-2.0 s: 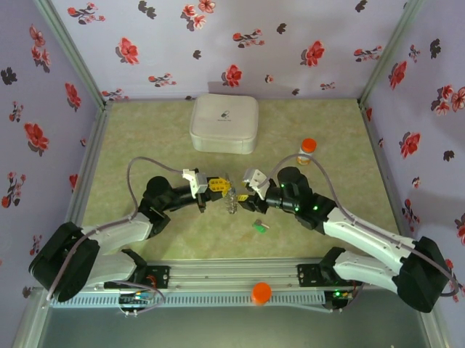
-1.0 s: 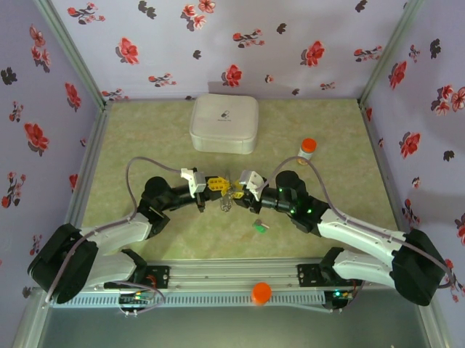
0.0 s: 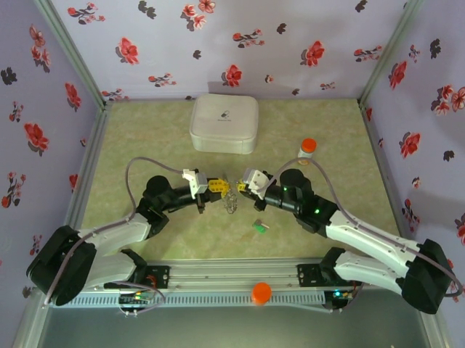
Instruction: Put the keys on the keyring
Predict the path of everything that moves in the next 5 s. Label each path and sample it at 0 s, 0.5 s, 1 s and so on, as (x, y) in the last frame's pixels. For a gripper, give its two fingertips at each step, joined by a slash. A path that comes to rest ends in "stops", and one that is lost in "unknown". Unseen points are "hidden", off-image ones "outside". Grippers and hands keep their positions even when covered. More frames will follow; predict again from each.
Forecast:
metal keyring plate with small rings: (229, 194) (230, 195) (230, 196) (195, 205) (198, 204) (207, 202) (213, 202) stops
blue key: (237, 185) (234, 186) (231, 186) (202, 189) (214, 197) hidden hidden hidden (238, 194) stops
robot's left gripper: (229, 186)/(229, 186) (229, 188)/(229, 188) (206, 174)/(217, 190) (150, 156)/(171, 161) (152, 157)/(172, 160) (157, 163)/(175, 164) (161, 172)/(179, 171) (169, 173)/(186, 172) (155, 176)/(171, 173) (167, 184)/(179, 181) (200, 185)/(212, 185)
robot's right gripper: (238, 184)/(239, 183) (236, 187)/(236, 186) (236, 186)/(236, 185) (199, 190)/(199, 190) (217, 194)/(217, 194) (241, 197)/(241, 196) (243, 192)/(249, 182) (230, 183)/(238, 179) (200, 188)/(207, 184) (230, 195)/(236, 193) (243, 203)/(249, 203)

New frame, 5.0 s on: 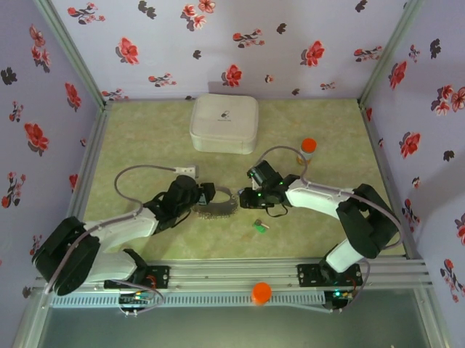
metal keyring plate with small rings: (214, 202) (214, 202) (214, 202) (216, 202) (219, 191) (220, 188) (220, 191) (222, 197) (224, 200) (224, 204) (225, 205)
blue key: (240, 191) (238, 195) (238, 195) (239, 194) (236, 183) (228, 181) (224, 180) (225, 183) (226, 188) (226, 192) (229, 195)
robot's left gripper: (200, 186)/(212, 185) (205, 181)/(217, 181) (204, 181)/(216, 181) (203, 177)/(215, 177) (190, 168)/(203, 171) (192, 168)/(202, 175) (208, 183)/(210, 186) (215, 188)/(217, 193) (212, 180)/(222, 195) (215, 181)/(226, 199) (202, 167)/(216, 180)
robot's right gripper: (243, 203)/(249, 203) (237, 204)/(242, 204) (237, 205)/(240, 205) (240, 204)/(240, 204) (239, 184)/(239, 184) (234, 173)/(234, 172) (228, 177)/(228, 177) (226, 187)/(226, 187) (230, 189)/(230, 189) (228, 192)/(228, 191) (228, 195)/(228, 195)

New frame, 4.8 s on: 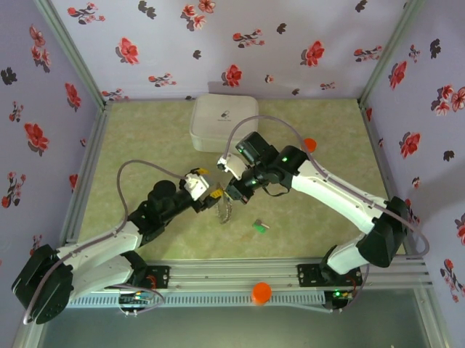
robot's left gripper: (210, 173)/(221, 189) (202, 172)/(213, 185) (221, 197)/(222, 198) (223, 198)/(225, 202) (223, 196)/(226, 202) (224, 196)/(227, 203) (223, 198)/(224, 200) (223, 199)/(223, 199) (223, 199)/(223, 200) (223, 201)/(223, 202) (222, 197)/(222, 198)
robot's right gripper: (228, 194)/(228, 194) (232, 196)/(232, 196) (229, 195)/(229, 195) (227, 198)/(227, 198) (226, 197)/(226, 196) (222, 195)/(222, 195) (222, 197)/(222, 196) (233, 193)/(239, 177) (231, 199)/(235, 184) (226, 184)/(232, 170) (235, 189)/(237, 178)

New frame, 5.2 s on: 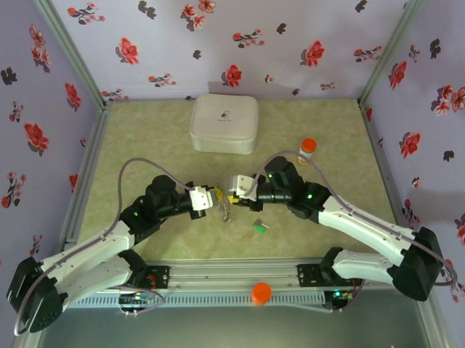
metal keyring plate with small rings: (224, 202) (223, 203) (222, 203) (222, 205) (220, 209) (218, 212) (221, 212) stops
robot's left gripper: (222, 194)/(222, 195) (222, 195)/(222, 196) (221, 197)/(221, 198) (215, 189)/(219, 202) (212, 198)/(215, 206) (215, 199)/(218, 205) (218, 201)/(219, 205) (218, 202)/(218, 202) (220, 200)/(220, 200) (220, 203)/(220, 203) (221, 206)/(221, 206)
robot's right gripper: (230, 196)/(231, 189) (224, 198)/(225, 191) (223, 200)/(223, 196) (222, 201)/(222, 201) (223, 200)/(223, 200) (222, 202)/(222, 202) (222, 204)/(222, 203) (225, 206)/(226, 198) (227, 206)/(227, 198) (226, 205)/(226, 198) (226, 206)/(226, 205)

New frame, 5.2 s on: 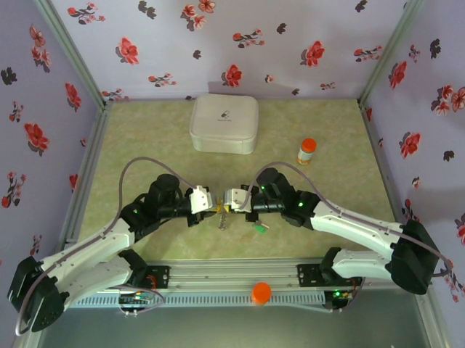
blue key: (222, 205) (222, 202) (222, 199) (224, 195) (223, 195) (223, 195) (222, 197) stops
robot's left gripper: (221, 204)/(221, 207) (223, 205)/(223, 206) (222, 201)/(222, 201) (221, 196)/(221, 197) (221, 195)/(221, 195) (220, 195)/(220, 196) (220, 196)/(220, 196) stops
robot's right gripper: (226, 206)/(226, 205) (226, 206)/(226, 205) (243, 191)/(249, 183) (258, 212)/(268, 211) (255, 220)/(263, 224) (255, 223)/(260, 226) (254, 224)/(257, 225) (257, 221)/(257, 221) (259, 201)/(260, 201) (255, 206)/(255, 206) (254, 208)/(257, 208)

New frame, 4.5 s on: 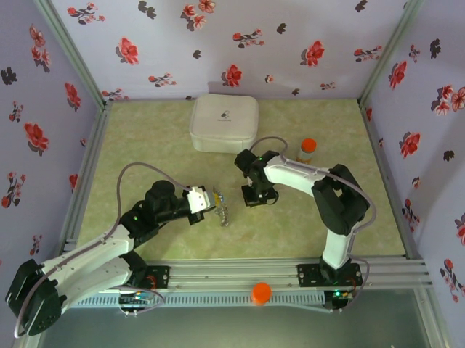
green key: hidden hidden hidden hidden hidden hidden hidden (249, 188) (244, 190) (235, 196) (229, 197)
robot's right gripper: (255, 205)/(255, 205) (254, 208)/(257, 208) (255, 208)/(258, 207) (255, 208)/(258, 207) (255, 208)/(258, 207) (256, 208)/(256, 208) (258, 194)/(259, 194) (256, 182)/(256, 181) (244, 185)/(244, 185) (232, 194)/(233, 194) (227, 195)/(227, 194)

